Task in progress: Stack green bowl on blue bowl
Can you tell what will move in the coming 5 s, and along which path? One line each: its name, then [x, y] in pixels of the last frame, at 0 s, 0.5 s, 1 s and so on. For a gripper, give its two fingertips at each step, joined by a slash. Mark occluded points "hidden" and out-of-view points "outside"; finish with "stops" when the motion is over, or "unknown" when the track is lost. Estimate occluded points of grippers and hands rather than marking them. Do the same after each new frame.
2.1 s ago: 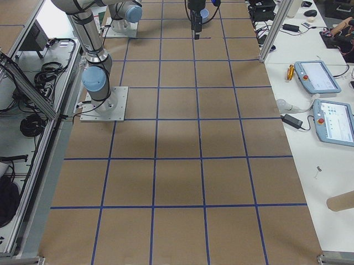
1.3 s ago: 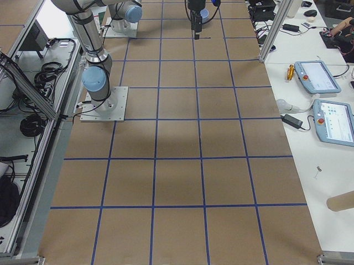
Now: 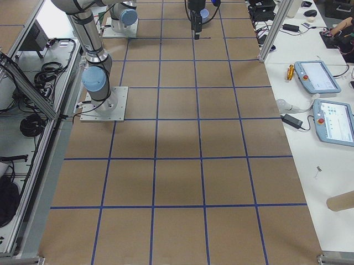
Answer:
green bowl: hidden hidden hidden [205, 3] [205, 6] [204, 9] stops
robot's left gripper: outside outside [182, 3]/[181, 3] [184, 4]/[184, 4] [185, 6]/[184, 6] [190, 3]/[181, 3] outside outside outside outside outside

